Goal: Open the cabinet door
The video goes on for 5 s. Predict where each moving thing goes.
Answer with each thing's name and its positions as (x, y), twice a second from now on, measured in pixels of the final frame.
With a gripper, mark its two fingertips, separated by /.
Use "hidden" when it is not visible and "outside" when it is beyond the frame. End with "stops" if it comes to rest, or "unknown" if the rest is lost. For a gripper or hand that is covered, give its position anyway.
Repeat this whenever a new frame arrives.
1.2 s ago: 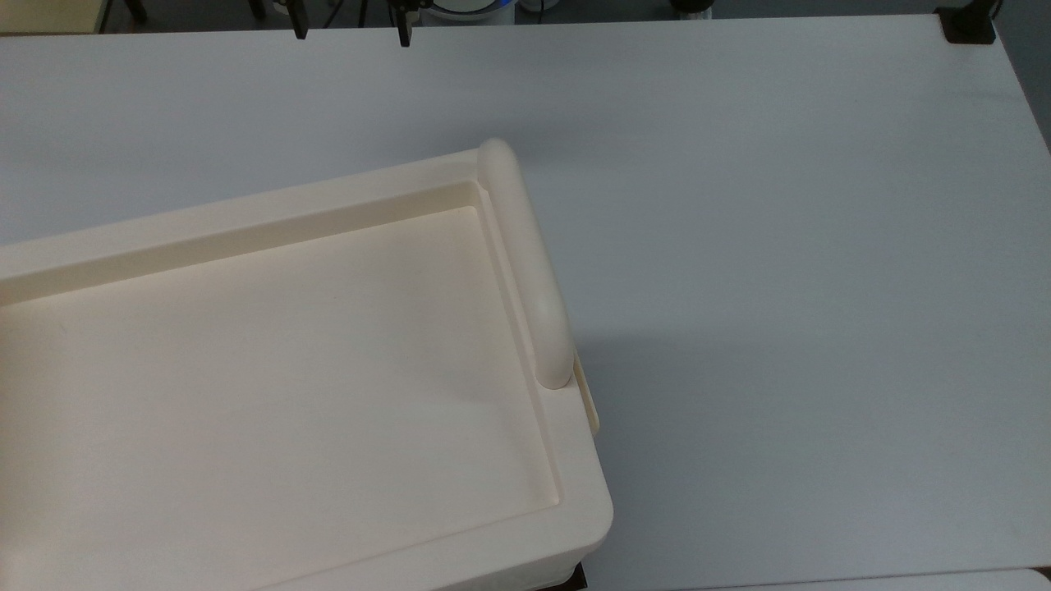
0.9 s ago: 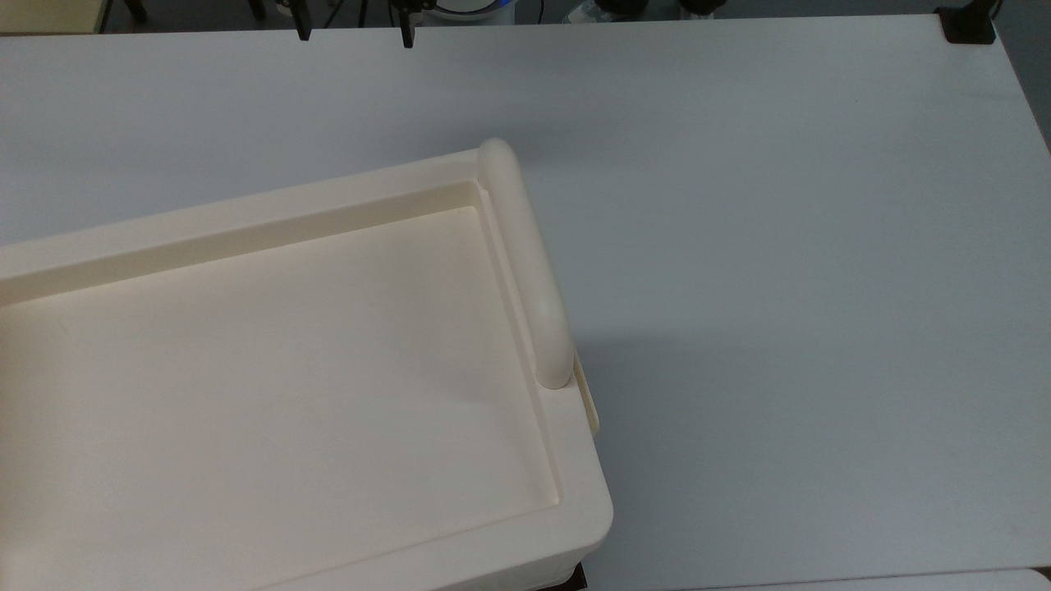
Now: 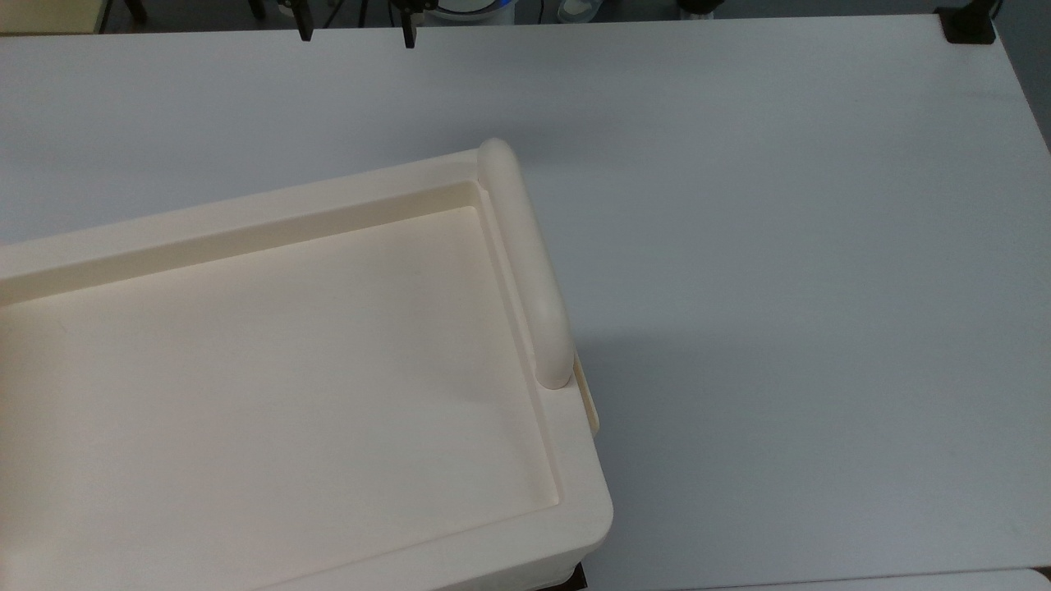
gripper: (316, 38)/(408, 43) (307, 52)/(403, 50) (291, 67)/(392, 64) (302, 129)/(379, 125) (367, 167)/(415, 159) (393, 199)/(442, 190) (389, 225)/(438, 217) (416, 238)/(445, 233) (424, 238)/(446, 234) (404, 185)/(424, 181) (348, 121)/(368, 117)

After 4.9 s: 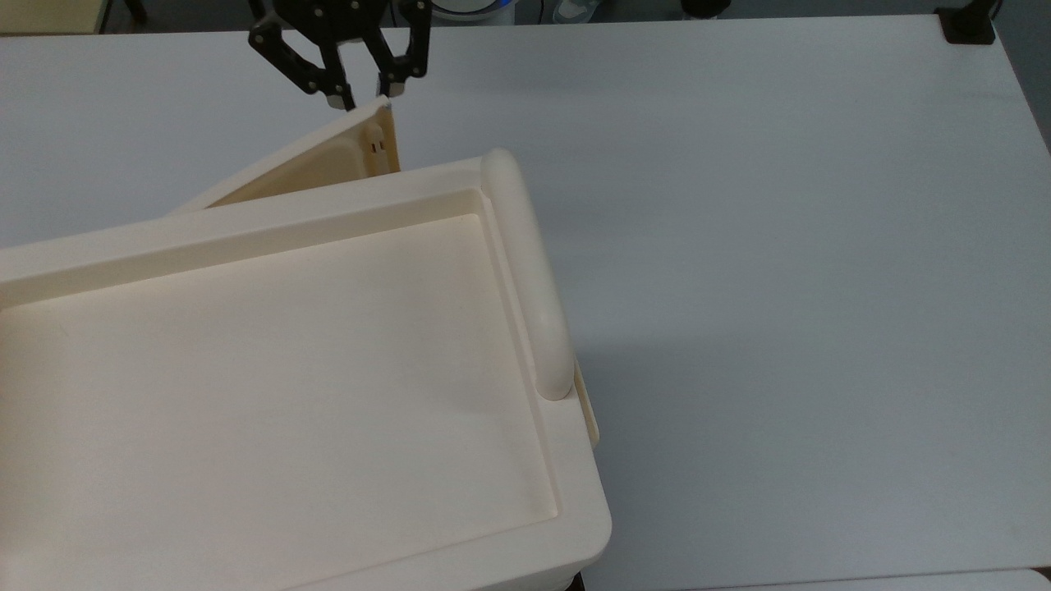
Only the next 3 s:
cream plastic cabinet door: (256, 220) (188, 183) (94, 179) (33, 207) (46, 194) stops
gripper: (364, 134)/(384, 129) (212, 72)/(257, 64) (52, 12)/(146, 8) outside outside (321, 29)/(416, 32) (330, 51)/(424, 47)

